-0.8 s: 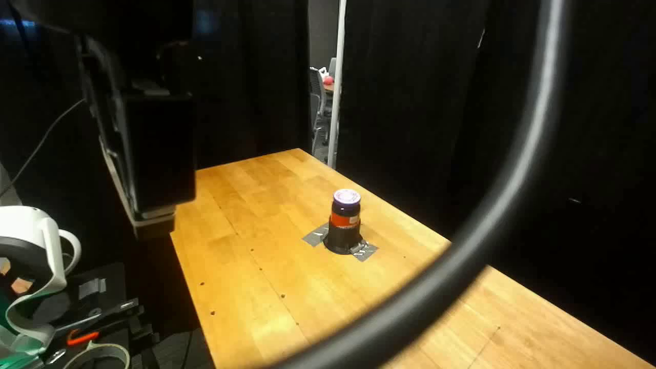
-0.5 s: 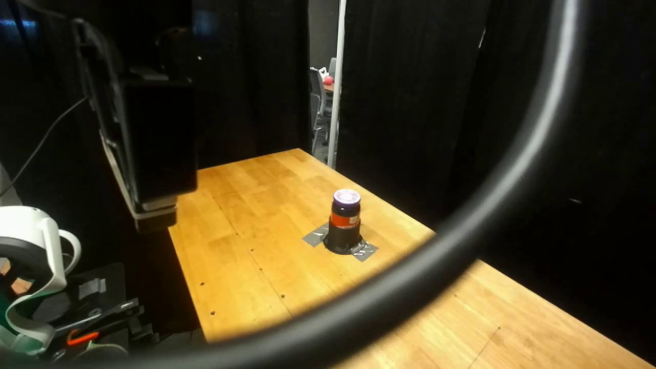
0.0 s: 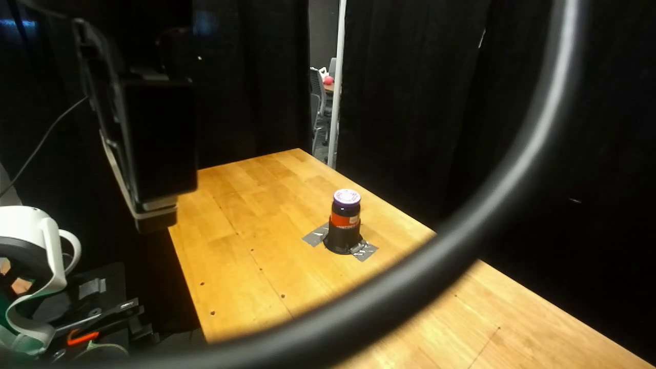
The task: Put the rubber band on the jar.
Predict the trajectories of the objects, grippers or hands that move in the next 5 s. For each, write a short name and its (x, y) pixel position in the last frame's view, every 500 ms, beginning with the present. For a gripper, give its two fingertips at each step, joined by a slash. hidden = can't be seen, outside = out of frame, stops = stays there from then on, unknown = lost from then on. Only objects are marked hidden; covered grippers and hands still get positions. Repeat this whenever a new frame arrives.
thin beige rubber band: (135, 181) (155, 168) (204, 153) (255, 138) (296, 140) (325, 156) (343, 171) (353, 186) (353, 196) (354, 201) (357, 201)
gripper: (157, 229)/(125, 161) (172, 214)/(140, 158) (220, 159)/(185, 140) (278, 143)/(248, 132) (311, 150)/(285, 139) (342, 166)/(317, 155) (362, 182)/(337, 169) (367, 199)/(342, 184) (364, 214)/(338, 197) (368, 212)/(342, 196) (370, 214)/(344, 198)

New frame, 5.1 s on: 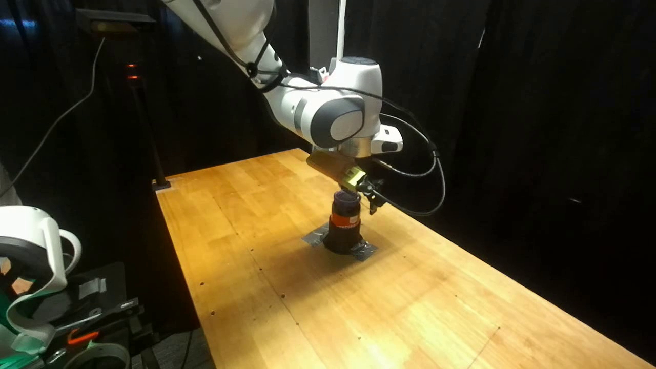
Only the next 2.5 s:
thin beige rubber band: (358, 201) (358, 206) (348, 210) (339, 216) (340, 217) (344, 212)
gripper: (372, 212)/(346, 196) (373, 216)/(347, 200) (360, 219)/(334, 203) (347, 229)/(321, 212) (335, 231)/(319, 220) (320, 219)/(318, 218)

